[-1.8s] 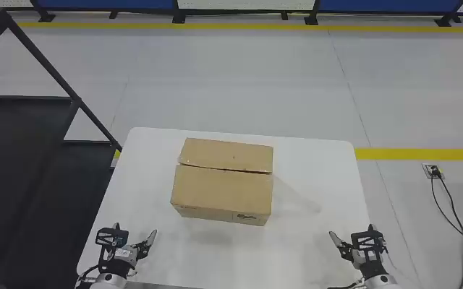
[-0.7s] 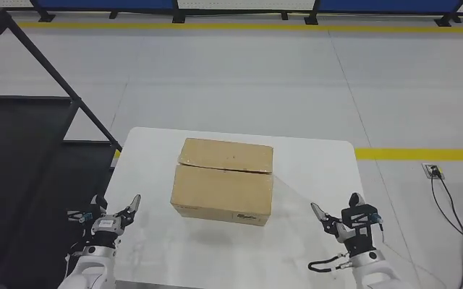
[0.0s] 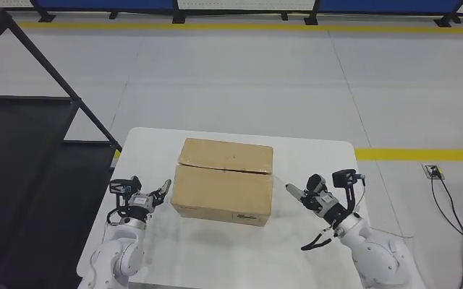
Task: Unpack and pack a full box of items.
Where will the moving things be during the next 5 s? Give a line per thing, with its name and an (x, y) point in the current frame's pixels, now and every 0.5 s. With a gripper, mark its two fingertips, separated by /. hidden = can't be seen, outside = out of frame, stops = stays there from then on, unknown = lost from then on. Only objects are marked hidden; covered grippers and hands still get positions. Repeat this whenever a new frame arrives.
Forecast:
brown cardboard box: (223, 181) (226, 182) (226, 182) (226, 182) (225, 192) (225, 196) (225, 195) (225, 192) (225, 191) (223, 194) (221, 197)
robot's left gripper: (133, 178)/(172, 181) (143, 180)/(182, 185) (134, 186)/(173, 189) (126, 181)/(166, 185) (142, 193)/(174, 222) (155, 202)/(185, 233) (156, 202)/(186, 233) (158, 203)/(188, 234) (161, 204)/(190, 236) (160, 206)/(189, 238) (159, 208)/(187, 241)
robot's right gripper: (285, 186)/(312, 178) (272, 185)/(292, 180) (262, 177)/(274, 176) (280, 204)/(272, 189) (271, 243)/(271, 221) (271, 191)/(269, 203) (276, 155)/(269, 184) (277, 136)/(268, 169) (260, 105)/(261, 135) (251, 105)/(266, 130) (242, 113)/(262, 136)

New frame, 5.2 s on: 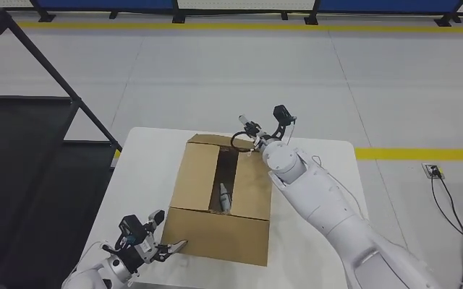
robot's left gripper: (160, 209)/(187, 244) (159, 210)/(188, 241) (119, 192)/(152, 207) (138, 186)/(174, 197) (148, 191)/(183, 206) (138, 192)/(175, 206) (145, 197)/(184, 222) (162, 193)/(200, 218) (154, 188)/(195, 206) (137, 185)/(181, 198) (116, 185)/(161, 193)
robot's right gripper: (239, 115)/(260, 139) (236, 117)/(256, 139) (226, 118)/(241, 141) (219, 140)/(237, 159) (209, 159)/(229, 176) (199, 154)/(213, 174) (186, 147)/(204, 164) (192, 147)/(210, 164) (197, 145)/(213, 161) (216, 144)/(234, 160) (229, 137)/(246, 156)

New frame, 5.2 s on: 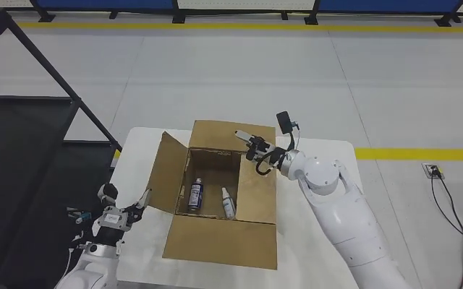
robot's left gripper: (106, 185)/(152, 190) (90, 194)/(135, 192) (117, 190)/(161, 203) (131, 191)/(174, 209) (148, 194)/(189, 220) (131, 184)/(175, 196) (105, 192)/(149, 193) (127, 195)/(167, 203) (122, 191)/(163, 198) (84, 171)/(136, 179) (177, 168)/(210, 187)
robot's right gripper: (236, 131)/(250, 151) (257, 122)/(262, 143) (239, 140)/(249, 158) (192, 167)/(219, 177) (179, 154)/(201, 169) (167, 161)/(187, 172) (196, 137)/(207, 150) (250, 129)/(246, 140) (264, 131)/(257, 142) (276, 125)/(271, 138) (303, 138)/(299, 149)

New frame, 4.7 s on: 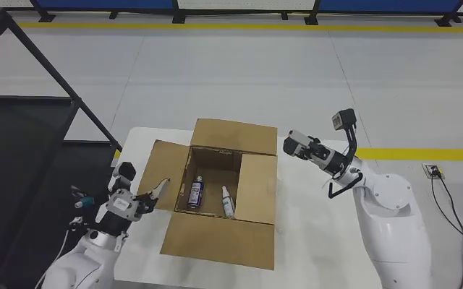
robot's left gripper: (125, 163)/(171, 182) (173, 165)/(208, 185) (205, 173)/(228, 183) (233, 190)/(251, 184) (245, 187)/(261, 181) (253, 176)/(272, 177) (276, 172)/(302, 175) (289, 182)/(318, 184) (290, 185)/(320, 186) (293, 174)/(320, 175) (241, 146)/(258, 149)
robot's right gripper: (292, 132)/(286, 141) (303, 138)/(299, 149) (308, 154)/(307, 156) (338, 153)/(332, 157) (334, 158)/(331, 161) (335, 160)/(333, 163) (370, 150)/(354, 155) (384, 161)/(362, 163) (376, 163)/(357, 164) (384, 154)/(361, 159) (346, 165)/(336, 151)

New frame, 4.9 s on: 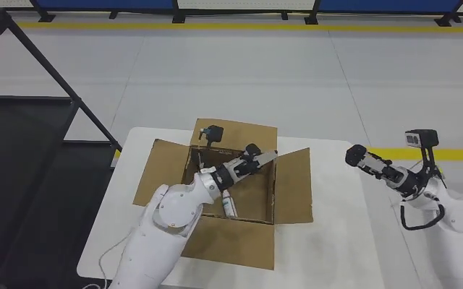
white spray bottle: (229, 203) (229, 203) (229, 203) (229, 203) (229, 203) (229, 203) (229, 203) (227, 196) (218, 178) (214, 156) (213, 152)
robot's left gripper: (256, 150)/(276, 152) (165, 153)/(170, 153) (106, 177)/(99, 174) (91, 176)/(80, 170) (85, 176)/(61, 170) (101, 171)/(75, 167) (111, 179)/(87, 179) (111, 179)/(88, 178) (124, 176)/(106, 175) (120, 167)/(103, 166) (123, 164)/(112, 162)
robot's right gripper: (365, 159)/(348, 151) (256, 192)/(273, 160) (227, 185)/(252, 159) (203, 194)/(233, 166) (197, 202)/(233, 183) (201, 203)/(238, 190) (210, 203)/(242, 192) (223, 201)/(231, 198) (210, 177)/(218, 174) (206, 152)/(214, 149) (206, 148)/(213, 142)

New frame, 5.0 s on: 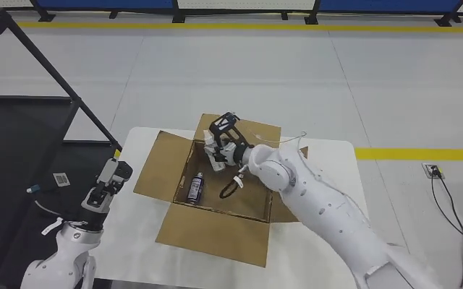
white spray bottle: (213, 152) (257, 168) (280, 156) (327, 163) (358, 181) (349, 191) (350, 195) (350, 198) (349, 200) (349, 200) hidden
robot's left gripper: (123, 164)/(112, 162) (118, 163)/(112, 159) (125, 165)/(121, 161) (125, 160)/(120, 155) (120, 158)/(115, 152) (123, 157)/(120, 152) (123, 155)/(120, 150) (122, 156)/(118, 151) (107, 162)/(101, 155) (97, 189)/(99, 176) (105, 197)/(114, 182)
robot's right gripper: (206, 148)/(213, 142) (250, 165)/(258, 159) (252, 162)/(260, 156) (374, 150)/(385, 148) (350, 178)/(360, 177) (345, 185)/(354, 184) (335, 191)/(364, 191) (331, 195)/(366, 193) (354, 184)/(398, 178) (312, 175)/(359, 152) (299, 177)/(344, 149)

